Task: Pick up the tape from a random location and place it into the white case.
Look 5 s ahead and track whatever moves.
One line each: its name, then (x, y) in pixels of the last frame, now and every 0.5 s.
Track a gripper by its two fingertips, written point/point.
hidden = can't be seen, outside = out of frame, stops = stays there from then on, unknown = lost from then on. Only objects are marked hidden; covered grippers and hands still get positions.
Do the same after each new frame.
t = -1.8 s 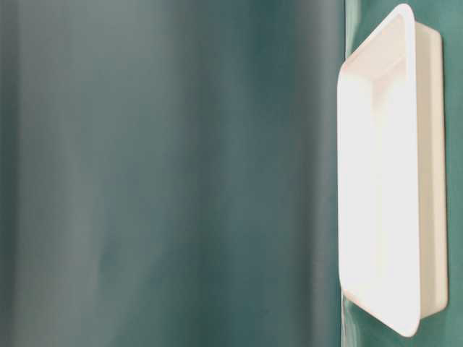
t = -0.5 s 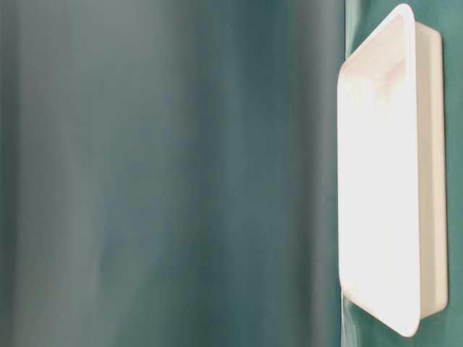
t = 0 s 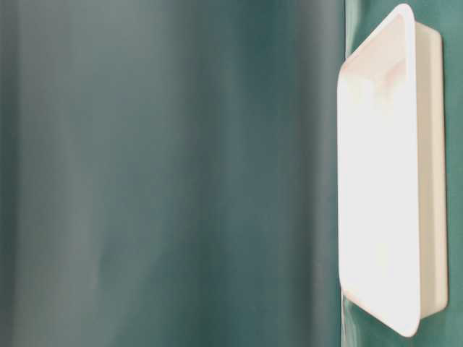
robot's left gripper: outside outside outside (99, 256)/outside (91, 67)/(9, 81) (99, 36)/(16, 30) (240, 22)/(247, 7) (264, 18)/(288, 6) (264, 19)/(289, 8) (371, 17)/outside outside

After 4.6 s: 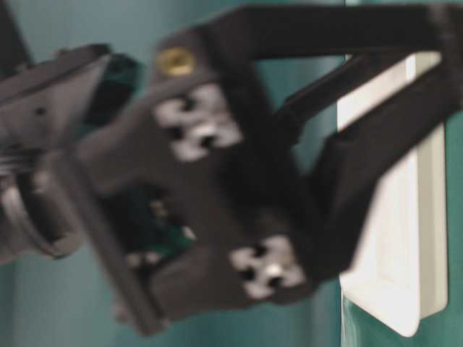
black tape roll: hidden hidden hidden hidden hidden hidden hidden hidden hidden (114, 74) (100, 73)
robot's left gripper: (401, 16)/outside outside outside outside outside outside outside outside (283, 32)/(292, 35) (72, 51)/(55, 57) (76, 52)/(59, 58)

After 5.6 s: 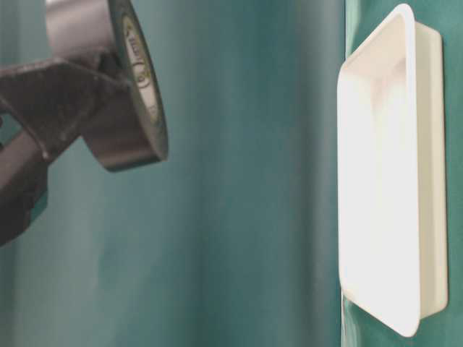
black tape roll: (106, 78) (177, 122) (214, 169) (215, 184) (218, 188) (223, 192) (286, 196) (349, 200) (384, 200) (394, 200) (394, 200)
robot's left gripper: (87, 61)/(73, 67) (181, 118)/(179, 119) (210, 163)/(211, 161) (209, 177)/(210, 174) (210, 177)/(212, 175) (218, 181)/(219, 179) (290, 187)/(294, 185) (355, 196)/(361, 194) (383, 190)/(391, 188) (369, 194)/(404, 180) (361, 197)/(394, 184)

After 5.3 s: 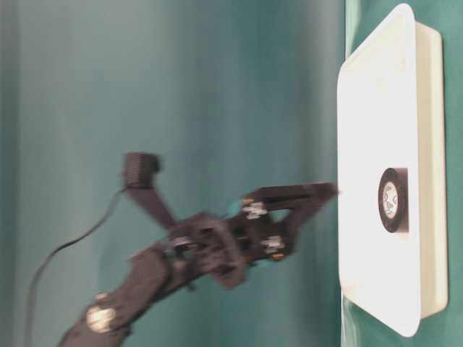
robot's left gripper: (303, 196)/(327, 183) (227, 202)/(237, 190) (210, 204)/(218, 192) (216, 193)/(224, 187) (217, 176)/(227, 191) (197, 234)/(202, 259) (158, 333)/outside outside outside outside outside

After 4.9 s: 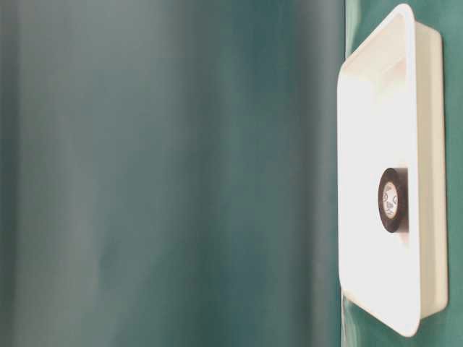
robot's right gripper: outside outside (277, 61)/(257, 105) (260, 268)/(244, 260) outside outside outside/(331, 313) (418, 312)/(369, 280) (418, 311)/(368, 279) (419, 311)/(368, 280) (461, 321)/(400, 287)

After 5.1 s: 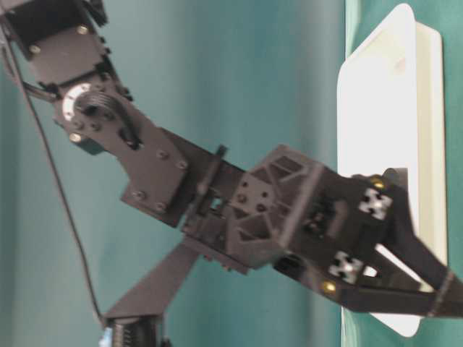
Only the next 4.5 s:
teal tape roll: hidden hidden hidden hidden hidden hidden (438, 291) (384, 271) (313, 257) (255, 248)
robot's right gripper: outside/(410, 291) outside outside outside outside outside outside (384, 286)/(368, 274) (329, 273)/(315, 263) (249, 260)/(243, 250)

